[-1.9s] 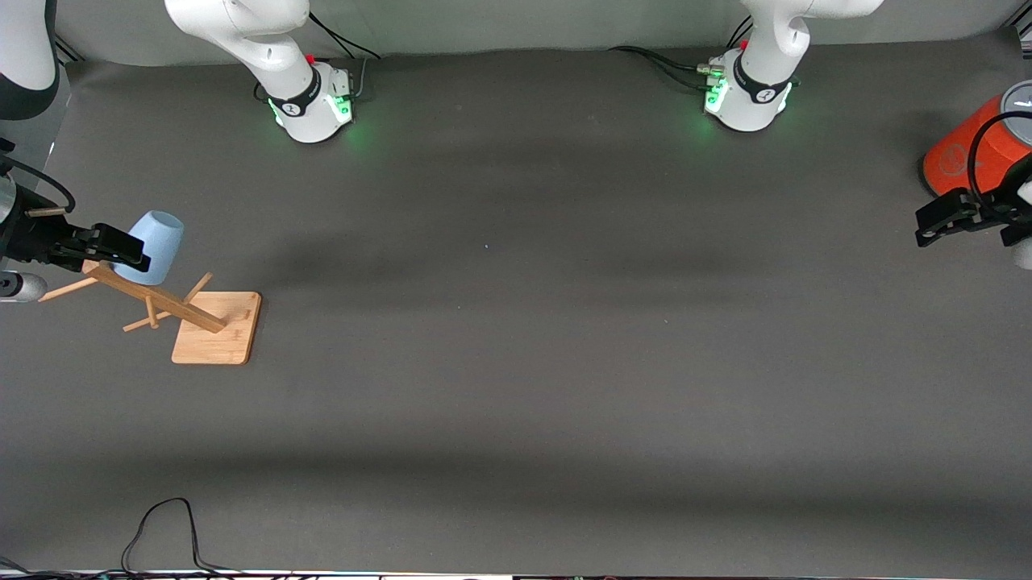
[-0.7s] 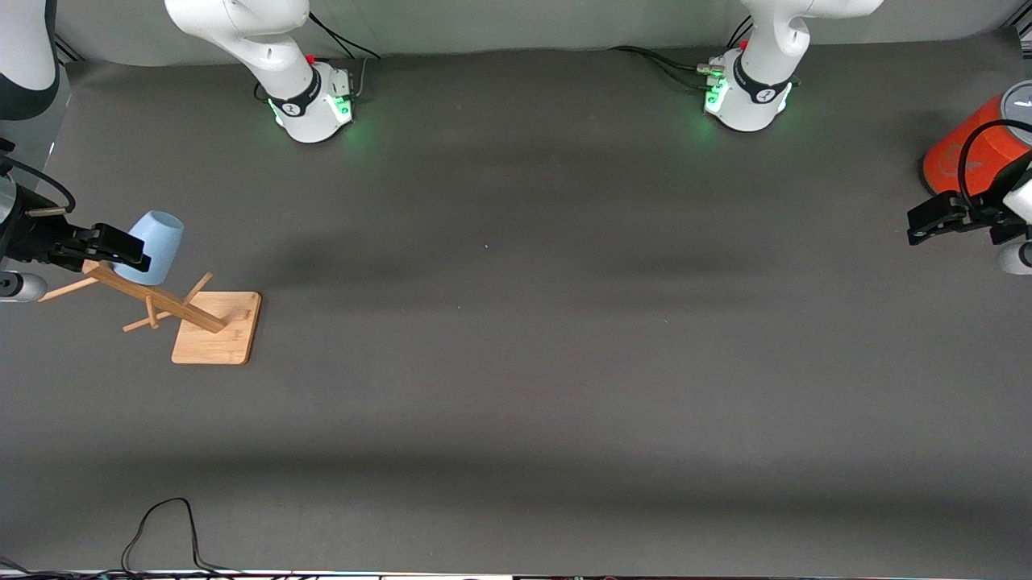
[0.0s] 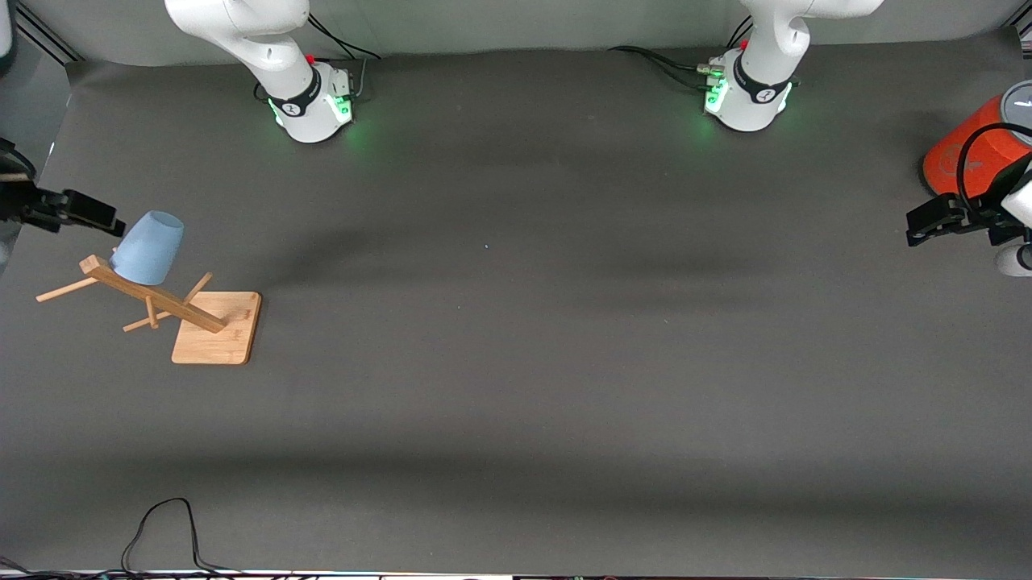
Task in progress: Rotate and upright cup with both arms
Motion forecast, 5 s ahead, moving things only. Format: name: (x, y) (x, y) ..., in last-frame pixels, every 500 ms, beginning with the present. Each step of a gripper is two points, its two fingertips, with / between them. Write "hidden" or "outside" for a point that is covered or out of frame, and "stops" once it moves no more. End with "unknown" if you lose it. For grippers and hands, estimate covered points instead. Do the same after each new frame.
light blue cup: (148, 246) (148, 246) (148, 246) (148, 246) (148, 246) (152, 253) (151, 252) (140, 229) (172, 202) (272, 191) (397, 209)
robot's left gripper: (913, 239)/(989, 238) (914, 240)/(990, 239) (917, 241)/(993, 240) (917, 244)/(993, 243) (916, 244)/(992, 243) (918, 249)/(994, 248) (908, 258)/(984, 259) (900, 265)/(973, 266) (895, 264)/(967, 266) (885, 262)/(957, 265) (875, 262)/(947, 265)
robot's right gripper: (63, 228)/(122, 232) (55, 194)/(107, 210) (80, 197)/(110, 236) (107, 222)/(130, 260) (126, 232)/(148, 269) (146, 244)/(168, 278) (148, 247)/(168, 277) (138, 223)/(157, 254) (166, 192)/(183, 226) (267, 174)/(281, 212) (399, 195)/(405, 234)

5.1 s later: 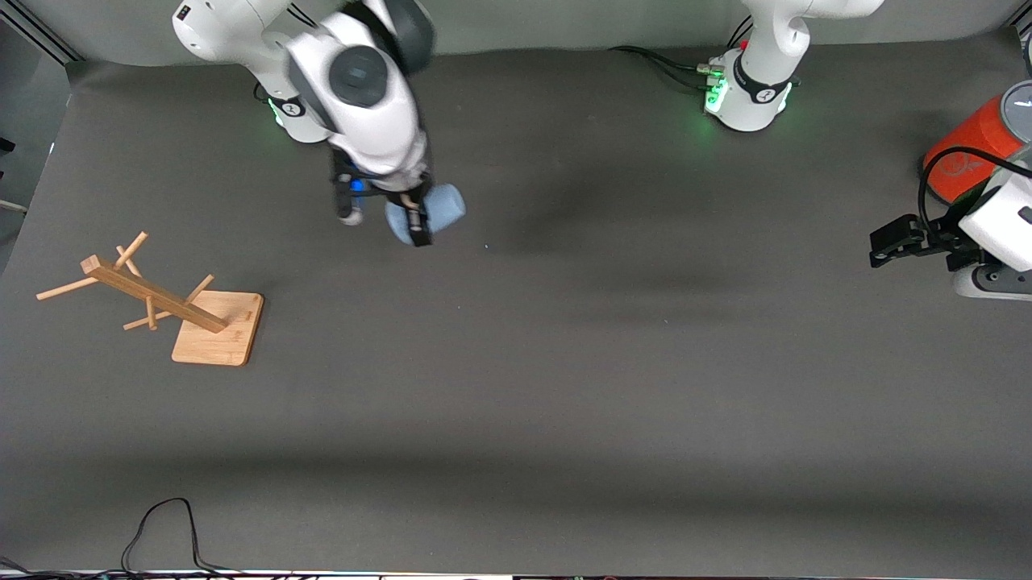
light blue cup: (426, 213) (472, 228) (487, 241) (498, 257) (505, 269) (508, 271) (508, 271) (508, 271) (508, 271) hidden hidden
robot's left gripper: (875, 261)/(946, 264) (873, 257)/(943, 261) (872, 258)/(942, 262) (870, 258)/(940, 262) (869, 258)/(939, 262) (866, 260)/(934, 264) (853, 264)/(921, 268) (799, 258)/(866, 265) (680, 264)/(741, 261) (548, 267)/(601, 258) (496, 286)/(541, 278)
robot's right gripper: (421, 200)/(426, 239) (466, 216)/(468, 252) (480, 229)/(481, 263) (491, 246)/(490, 279) (496, 253)/(496, 289) (496, 252)/(496, 290) (491, 243)/(491, 284) (428, 204)/(438, 253) (335, 198)/(361, 247) (216, 203)/(258, 243) (125, 212)/(177, 237)

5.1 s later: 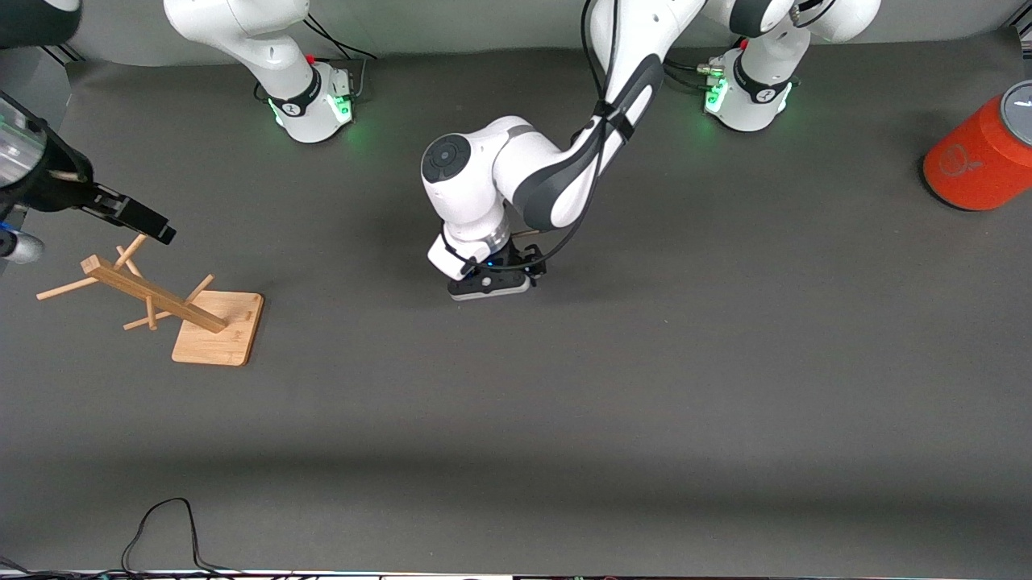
light blue cup: hidden (508, 271) (507, 269) (498, 259) (491, 254) (471, 282) (480, 293) (498, 300) (513, 304) (514, 309) (513, 316)
robot's left gripper: (487, 288)/(532, 282) (472, 272)/(513, 269) (482, 272)/(506, 271) (500, 275)/(502, 275) (500, 269)/(501, 269) (484, 293)/(486, 293) (488, 322)/(490, 322) (516, 321)/(518, 321) (527, 316)/(529, 317) (527, 318)/(529, 319) (518, 315)/(538, 322)
robot's right gripper: (117, 216)/(170, 237) (57, 240)/(118, 242) (69, 245)/(131, 243) (77, 249)/(140, 246) (75, 255)/(138, 251) (71, 256)/(135, 251) (77, 250)/(140, 245) stops

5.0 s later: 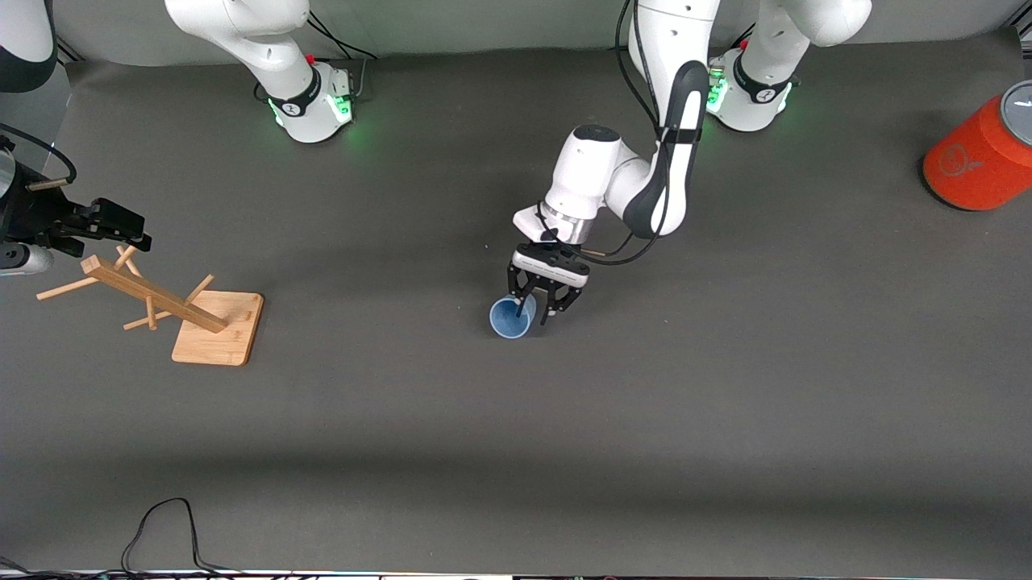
light blue cup: (513, 316) (519, 307) (518, 308) (515, 309) (513, 319) (522, 352) (524, 359) (524, 359) (524, 359) (524, 359) (514, 357)
robot's left gripper: (518, 315)/(539, 322) (510, 307)/(552, 321) (511, 307)/(552, 320) (503, 304)/(544, 319) (491, 295)/(533, 310) (493, 297)/(534, 311) (510, 336)/(554, 344) (530, 361)/(575, 355) (546, 382)/(579, 359) (549, 398)/(569, 364) (527, 373)/(540, 346)

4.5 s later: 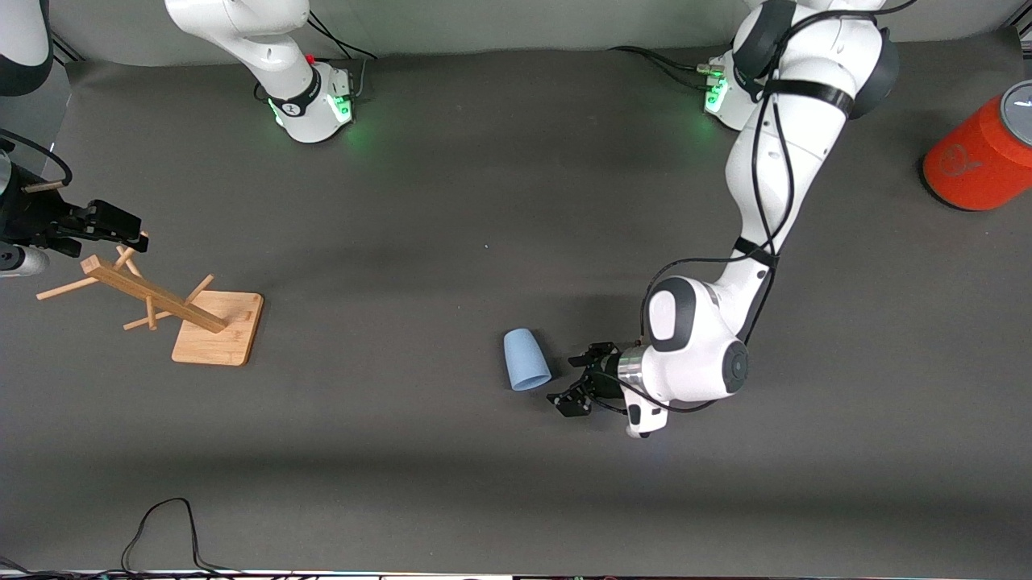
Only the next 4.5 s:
light blue cup: (524, 359) (514, 357) (505, 354) (511, 354) (518, 337) (510, 302) (520, 296) stops
robot's left gripper: (549, 398)/(569, 364) (527, 374)/(541, 347) (534, 352)/(535, 351) (529, 346)/(530, 345) (545, 340)/(547, 340) (529, 301)/(531, 301) (533, 296)/(539, 295) (521, 303)/(560, 301) (585, 332)/(643, 330) (790, 325)/(859, 329)

